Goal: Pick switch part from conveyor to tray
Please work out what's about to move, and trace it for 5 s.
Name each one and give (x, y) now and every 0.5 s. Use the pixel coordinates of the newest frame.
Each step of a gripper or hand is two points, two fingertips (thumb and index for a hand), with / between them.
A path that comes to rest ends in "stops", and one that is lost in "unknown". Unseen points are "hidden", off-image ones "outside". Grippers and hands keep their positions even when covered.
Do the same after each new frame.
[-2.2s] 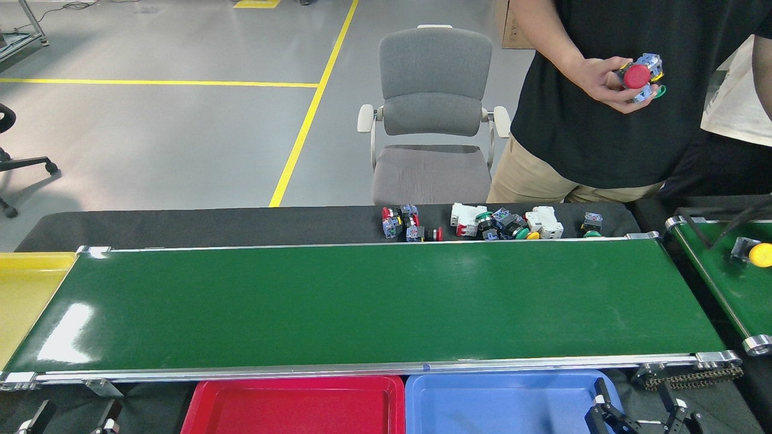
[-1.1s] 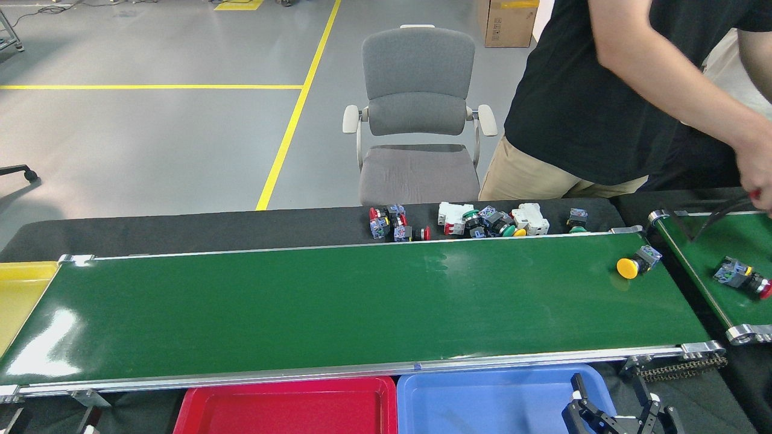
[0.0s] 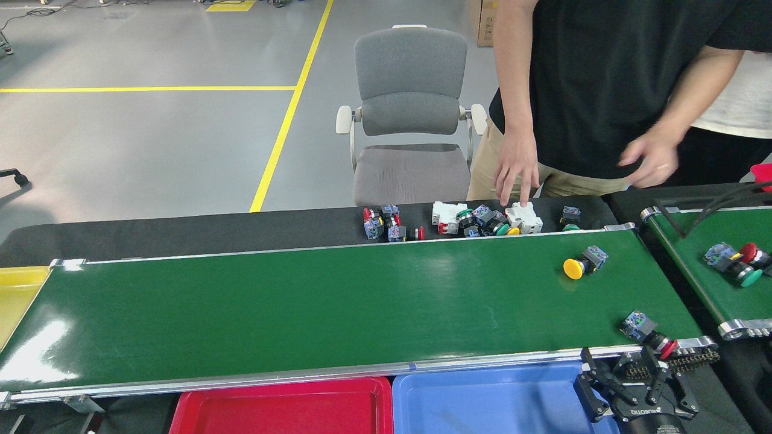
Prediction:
yellow push-button switch: (585, 263) (559, 263) (541, 265) (521, 268) (500, 270) (486, 272) (458, 273) (439, 275) (418, 275) (398, 275) (371, 276)
red push-button switch: (648, 335) (619, 334) (600, 333) (584, 332) (372, 390) hidden hidden hidden hidden hidden hidden
green push-button switch: (732, 264) (681, 274) (640, 291) (619, 294) (596, 296) (581, 302) (552, 303) (531, 304) (498, 302) (420, 324) hidden
red push-button switch: (765, 259) (731, 259) (705, 264) (660, 295) (638, 300) (623, 306) (594, 306) (575, 309) (552, 310) (531, 311) (501, 311)
red push-button switch: hidden (767, 242) (750, 249) (723, 253) (708, 259) (671, 272) (643, 271) (627, 275) (606, 276) (587, 277) (559, 277)
green push-button switch: (569, 218) (591, 186) (674, 136) (766, 258) (746, 263) (725, 273) (645, 284) (608, 293) (586, 293) (566, 295) (537, 295)
white circuit breaker: (523, 218) (640, 173) hidden hidden (771, 246) (765, 257) (737, 260) (720, 269) (689, 277) (678, 289) (650, 288)
green push-button switch: (467, 223) (463, 223) (468, 223) (470, 224) (473, 224) (484, 225) (711, 187) (766, 276) (741, 280) (716, 284) (690, 295)
green push-button switch: (490, 221) (486, 219) (491, 221) (493, 221) (497, 222) (504, 225) (691, 178) hidden (769, 261) (752, 263) (706, 267)
green push-button switch: hidden hidden hidden hidden hidden hidden hidden hidden hidden (757, 277) (736, 270)
yellow push-button switch: (503, 224) (498, 223) (503, 223) (505, 224) (508, 224) (552, 216) hidden hidden hidden hidden (771, 259)
red push-button switch: (405, 234) (402, 233) (406, 233) (409, 233) (412, 233) (421, 234) (419, 234) (424, 234) (425, 234) (434, 234) (443, 233)
red push-button switch: (372, 224) (368, 224) (373, 223) (375, 223) (379, 223) (387, 223) (385, 223) (391, 223) (393, 224) (402, 229) (419, 234)
red push-button switch: (391, 216) (387, 216) (392, 216) (394, 216) (397, 216) (406, 216) (405, 216) (410, 216) (412, 217) (420, 223) (437, 226)
red push-button switch: (458, 229) (455, 229) (459, 229) (462, 229) (464, 230) (476, 230) (496, 226) (502, 227) (506, 228) (531, 227) (590, 204)
white circuit breaker: (449, 216) (445, 215) (450, 216) (452, 216) (456, 216) (464, 217) (462, 218) (468, 218) (472, 218) (492, 219) (490, 219)
hand on the left: (537, 184)/(525, 204) (645, 149)/(646, 176) outside (481, 146)/(469, 160) (487, 197)/(483, 218) (507, 216)/(496, 233) (714, 155)/(710, 182) (699, 190)/(691, 207) (447, 190)/(419, 200) (429, 237)/(391, 239) (454, 239)/(414, 241)
hand on the right: (619, 164)/(626, 182) (610, 163)/(601, 190) (668, 122)/(663, 139) outside (528, 177)/(540, 210) (541, 198)/(553, 228) outside outside (500, 185)/(499, 220) (523, 207)/(517, 235) (583, 196)/(590, 214)
robot's left gripper: (32, 418)/(96, 415) (33, 418)/(96, 416) (34, 413)/(97, 411) (41, 409)/(103, 407) (50, 400)/(111, 399) (77, 390)/(134, 391) (91, 381)/(147, 388) (104, 379)/(158, 387) (106, 378)/(160, 386) (106, 376)/(160, 384) (144, 345)/(195, 359)
robot's right gripper: (643, 350)/(588, 351) (653, 361)/(597, 359) (649, 336)/(596, 333) (582, 327)/(581, 327) (389, 359)/(357, 401) (377, 361)/(337, 407) (610, 381)/(555, 371) (562, 327)/(510, 325) (496, 303)/(492, 303) (431, 307)/(427, 309) (357, 372)/(315, 420)

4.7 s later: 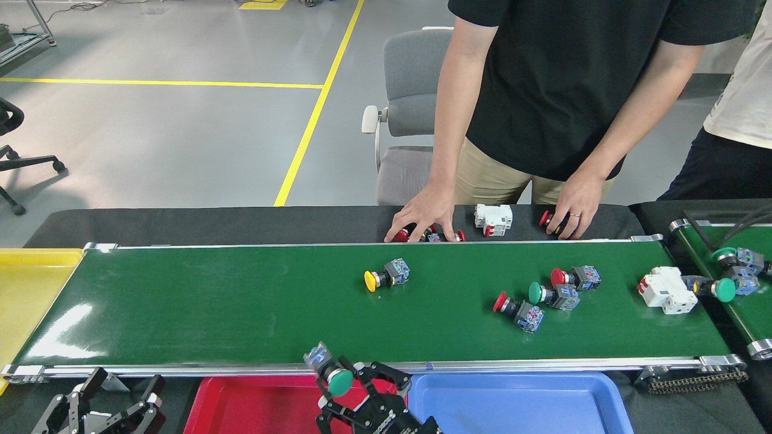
yellow push-button switch: (387, 275) (359, 276) (332, 277) (307, 277) (285, 278) (274, 281) (310, 374) hidden hidden hidden hidden
red push-button switch: (519, 312) (488, 310) (460, 309) (433, 309) (408, 309) (381, 309) hidden hidden hidden hidden hidden
red push-button switch: (575, 277) (547, 276) (520, 275) (494, 274) (471, 275) (451, 276) (431, 277) (409, 279) (381, 280) (346, 283) (313, 286)
green push-button switch: (554, 295) (524, 294) (496, 293) (469, 291) (444, 288) (423, 290) (403, 293) (381, 295) (351, 298) (315, 301) (282, 304)
white circuit breaker: (667, 291) (636, 287) (607, 285) (581, 285) (558, 286) (537, 287) (519, 289) (497, 291) (468, 291) (432, 291) (399, 291)
green push-button switch: (709, 287) (675, 301) (647, 300) (620, 299) (596, 299) (574, 301) (555, 305) (533, 306) (503, 306) (467, 304) (434, 304)
green push-button switch: (739, 259) (681, 274) (654, 274) (629, 274) (606, 275) (586, 277) (570, 280) (549, 281) (520, 281) (484, 279) (450, 278)
green push-button switch: (745, 277) (728, 265) (685, 277) (652, 284) (629, 286) (608, 288) (591, 290) (570, 292) (540, 292) (504, 289) (470, 288)
yellow push-button switch: hidden (771, 259) (739, 259) (709, 260) (671, 266) (653, 277) (637, 282) (616, 283) (588, 281) (552, 277) (519, 275)
red push-button switch: (445, 235) (444, 230) (547, 180) (650, 177) (741, 262) (724, 270) (677, 294) (656, 296) (626, 294) (589, 288) (554, 286)
red push-button switch: (416, 234) (424, 233) (547, 171) (643, 142) hidden (771, 264) (760, 270) (728, 274) (676, 285) (623, 288) (588, 285)
red push-button switch: (432, 227) (440, 225) hidden hidden hidden hidden hidden (753, 254) (730, 250) (684, 247) (639, 246)
red push-button switch: (557, 222) (615, 189) (621, 144) (644, 127) hidden hidden hidden hidden (748, 248) (721, 243) (677, 242)
white circuit breaker: (493, 219) (487, 218) (483, 217) (480, 217) (480, 217) (484, 217) (492, 218) hidden hidden (771, 240) (753, 240)
hand on the left: (454, 240)/(410, 241) (457, 236)/(419, 240) (570, 163)/(541, 193) (671, 154)/(657, 184) (765, 207)/(764, 229) (593, 155)/(582, 176) (517, 203)/(474, 222) (603, 159)/(593, 183) (545, 142)/(542, 158) (466, 147)/(459, 153) (444, 133)/(435, 139)
hand on the right: (554, 211)/(548, 233) (605, 185)/(622, 199) (617, 137)/(623, 170) (639, 116)/(644, 158) outside (757, 135)/(770, 147) (666, 172)/(668, 184) outside (603, 160)/(613, 169) (610, 163)/(621, 168) (607, 158)/(620, 164)
robot's left gripper: (107, 373)/(161, 381) (191, 309)/(238, 331) (254, 280)/(291, 303) (266, 275)/(303, 293) (259, 274)/(295, 287) (281, 282)/(287, 283) (310, 356)/(326, 375) (230, 378)/(273, 408) (110, 404)/(168, 409) (177, 351)/(229, 364) (236, 329)/(283, 343)
robot's right gripper: (367, 349)/(320, 389) (460, 339)/(412, 367) (559, 352)/(507, 357) (493, 307)/(452, 328) (418, 297)/(383, 322) (374, 307)/(374, 307) (371, 388)/outside (541, 321)/(500, 343) (683, 384)/(625, 369) (571, 325)/(518, 330) (477, 302)/(428, 311)

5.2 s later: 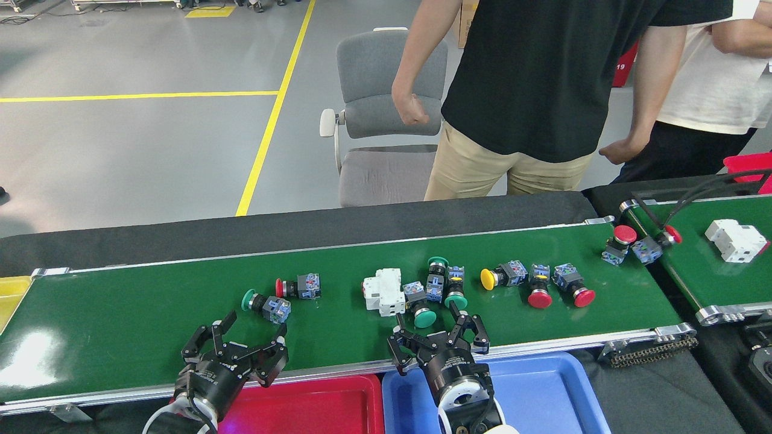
red push-button switch: (298, 287) (287, 284) (270, 285) (245, 287) (219, 289) (189, 293) (166, 293) (144, 293) (117, 297) (154, 303) (231, 390)
green push-button switch: (267, 305) (257, 301) (264, 350) (268, 432) (270, 417) (266, 417) (268, 415) (267, 414) (256, 418) (260, 417) (266, 413)
white circuit breaker: (384, 292) (373, 290) (355, 289) (330, 292) (302, 294) (272, 297) (248, 298) (225, 299) (189, 306) (196, 304) (172, 306)
green push-button switch: (419, 304) (408, 302) (386, 330) (354, 383) (312, 428) (306, 433) stops
green push-button switch: (435, 278) (424, 280) (394, 307) (355, 351) hidden hidden hidden hidden hidden hidden hidden
green push-button switch: (455, 288) (444, 276) (429, 275) (407, 276) (381, 278) (351, 281) (328, 282) (306, 283) (269, 287) (249, 289) (228, 291)
yellow push-button switch: (504, 275) (493, 279) (477, 282) (453, 283) (426, 286) (397, 287) (374, 288) (351, 289) (314, 293) (295, 295) (272, 297)
red push-button switch: (539, 286) (528, 291) (511, 294) (486, 295) (460, 298) (430, 299) (406, 300) (381, 301) (344, 304) (324, 306) (302, 309)
red push-button switch: (573, 285) (563, 291) (547, 295) (523, 297) (496, 299) (467, 299) (443, 300) (418, 302) (371, 316) (319, 431) (341, 426)
red push-button switch: (619, 245) (612, 252) (597, 256) (574, 257) (550, 259) (520, 258) (498, 259) (475, 261) (438, 261) (421, 263) (402, 266)
red push-button switch: (656, 245) (655, 266) (644, 276) (620, 277) (596, 280) (567, 278) (544, 279) (521, 281) (484, 279) (467, 283) (448, 286)
white circuit breaker: (736, 240) (726, 251) (711, 258) (688, 262) (658, 274) (628, 274) (605, 276) (583, 278) (546, 273) (529, 277) (511, 281)
hand on the left: (428, 118)/(417, 124) (404, 139)/(395, 147) (413, 153)/(404, 160) (423, 164)/(415, 171) (426, 155)/(417, 162) (427, 154)/(418, 162) (428, 156)/(420, 164) (420, 152)/(413, 159) (403, 152)/(396, 159) (408, 154)/(401, 162) (413, 154)/(405, 162)
hand on the right: (600, 152)/(613, 162) (569, 118)/(567, 130) outside outside outside outside outside (584, 139)/(581, 149) (566, 137)/(564, 147) (571, 137)/(567, 148) (577, 137)/(573, 148)
robot's left gripper: (238, 316)/(284, 329) (237, 293)/(281, 304) (263, 305)/(281, 310) (253, 400)/outside (86, 399)/(146, 397) (142, 335)/(196, 338) (143, 294)/(193, 292) (115, 296)/(166, 288) (99, 299)/(139, 290) (154, 293)/(166, 293) (218, 391)/(265, 418)
robot's right gripper: (451, 306)/(403, 317) (432, 297)/(406, 304) (408, 295)/(407, 295) (385, 360)/(348, 406) (413, 339)/(371, 377) (534, 328)/(482, 329) (479, 300)/(430, 305) (427, 303)/(420, 305) (371, 314)/(365, 318) (357, 361)/(319, 412) (556, 365)/(503, 365)

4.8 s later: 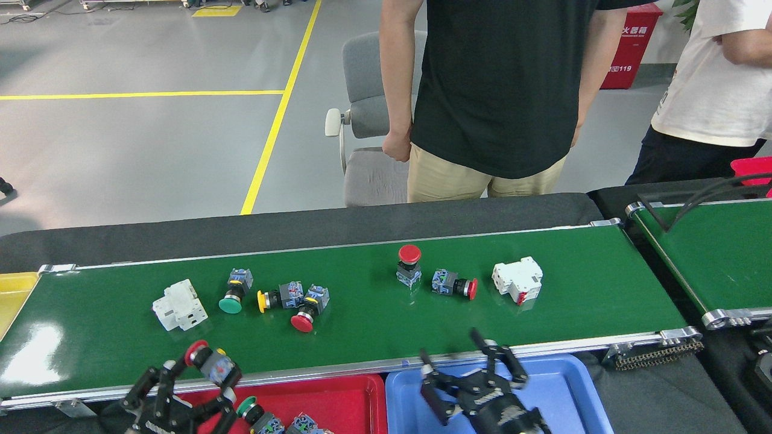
red push-button switch: (212, 364) (260, 430) (264, 433) (270, 431) stops
green push-button switch: (261, 418) (275, 406) (277, 404) (285, 398) (288, 395) stops
white circuit breaker: (180, 306) (160, 305) (141, 304) (127, 297) (111, 292) (116, 283) (183, 287) (329, 344) (461, 395) (450, 406) (454, 406)
green push-button switch: (299, 433) (306, 433) (308, 433) (314, 428) stops
green push-button switch: (235, 291) (217, 291) (197, 289) (184, 285) (166, 282) (159, 275) (173, 266) (160, 259) (135, 262) (109, 263) (97, 258)
yellow push-button switch: (280, 297) (260, 298) (241, 298) (225, 294) (205, 292) (187, 290) (178, 288) (158, 293) (132, 295) (105, 296) (90, 292)
red push-button switch: (310, 309) (289, 310) (269, 310) (252, 307) (232, 305) (212, 305) (195, 310) (171, 310) (144, 313) (116, 315) (99, 312)
red push-button switch: (330, 433) (358, 415) (365, 411) (371, 410) (373, 408) (373, 408) (371, 409) (375, 410) stops
red push-button switch: (409, 265) (391, 268) (371, 269) (355, 269) (335, 268) (312, 268) (288, 270) (266, 271) (240, 273) (213, 274) (196, 272)
red push-button switch: (455, 285) (437, 288) (417, 289) (400, 289) (379, 289) (356, 290) (333, 292) (310, 292) (284, 295) (258, 296) (239, 294)
white circuit breaker: (517, 280) (500, 284) (482, 286) (462, 279) (443, 276) (443, 286) (504, 348) (564, 424) stops
hand on the left: (409, 154)/(402, 162) (418, 154)/(411, 162) (422, 154)/(415, 160) (432, 155)/(423, 162) (436, 156)/(428, 163) (439, 155)/(430, 162) (434, 154)/(426, 161) (438, 154)/(429, 162) (437, 154)/(429, 162) (436, 154)/(427, 162) (442, 155)/(434, 162)
hand on the right: (572, 137)/(568, 148) (584, 137)/(581, 148) (590, 139)/(586, 149) (601, 141)/(597, 152) (605, 142)/(602, 155) (609, 143)/(605, 155) (604, 141)/(600, 152) (608, 142)/(604, 153) (607, 142)/(604, 153) (606, 141)/(602, 152) (615, 143)/(611, 155)
robot's left gripper: (196, 358)/(243, 383) (196, 389)/(247, 407) (121, 383)/(181, 382) (100, 307)/(154, 302) (91, 304)/(143, 292) (108, 291)/(119, 289) (192, 291)/(200, 291) (313, 346)/(321, 352) (434, 381)/(479, 433) (343, 362)/(394, 392) (112, 375)/(172, 375)
robot's right gripper: (485, 336)/(436, 351) (552, 332)/(499, 331) (508, 301)/(459, 306) (491, 287)/(444, 292) (470, 273)/(434, 278) (429, 264)/(428, 264) (538, 344)/(503, 377) (611, 352)/(563, 359) (660, 397)/(600, 386) (685, 403)/(621, 392) (670, 374)/(608, 367)

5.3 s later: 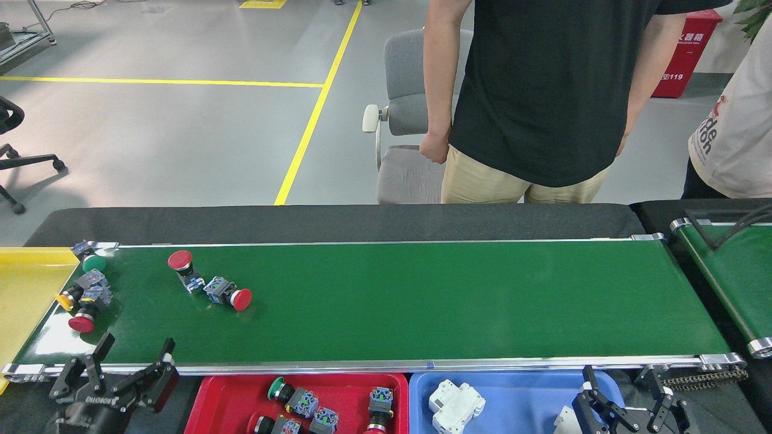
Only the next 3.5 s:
red push-button switch: (276, 427) (271, 431) (256, 433) (266, 431) (275, 428) (279, 424) stops
green push-button switch: (294, 397) (287, 399) (271, 407) (281, 402) (292, 397) stops
white circuit breaker: (456, 406) (448, 405) (433, 404) (443, 404) (454, 406) stops
green push-button switch: (322, 427) (314, 429) (301, 433) (311, 430) (321, 427) stops
green push-button switch: (89, 256) (38, 271) hidden (28, 268) (35, 264) (46, 258) (49, 256) (38, 262)
yellow push-button switch: (81, 289) (43, 297) (8, 304) (0, 304) (7, 302) (18, 295) (21, 295) (9, 300)
red push-button switch: (89, 310) (51, 318) hidden (6, 328) (12, 324) (21, 317) (23, 316) (14, 322)
red push-button switch: (380, 411) (372, 411) (358, 412) (367, 411) (378, 411) stops
red push-button switch: (186, 271) (150, 276) (111, 286) (124, 266) (210, 335) (245, 409) (243, 432) (236, 433)
red push-button switch: (228, 293) (193, 299) (146, 311) (137, 306) (129, 298) (113, 293) (92, 293) (57, 299)
white circuit breaker: (572, 428) (560, 428) (540, 433) (552, 433) (568, 430) (576, 430) (578, 430) (572, 429)
hand on the left: (446, 156)/(438, 163) (436, 157)/(427, 164) (412, 157)/(404, 164) (426, 157)/(418, 164) (442, 157)/(434, 164) (452, 157)/(444, 164) (454, 155)/(446, 162) (446, 154)/(438, 162)
hand on the right: (620, 145)/(615, 157) (607, 143)/(603, 154) (579, 138)/(575, 148) (594, 140)/(591, 152) (615, 144)/(610, 156) (627, 146)/(623, 158) (630, 149)/(626, 161) (622, 148)/(617, 160)
robot's left gripper: (114, 338)/(170, 343) (118, 288)/(166, 286) (105, 284)/(122, 281) (112, 261)/(119, 260) (220, 306)/(226, 309) (253, 367)/(291, 404) (138, 359)/(191, 362) (114, 374)/(170, 376)
robot's right gripper: (653, 374)/(593, 369) (624, 369)/(567, 368) (585, 352)/(531, 356) (586, 354)/(531, 358) (619, 353)/(562, 353) (638, 359)/(580, 357) (651, 371)/(591, 367) (647, 374)/(588, 371)

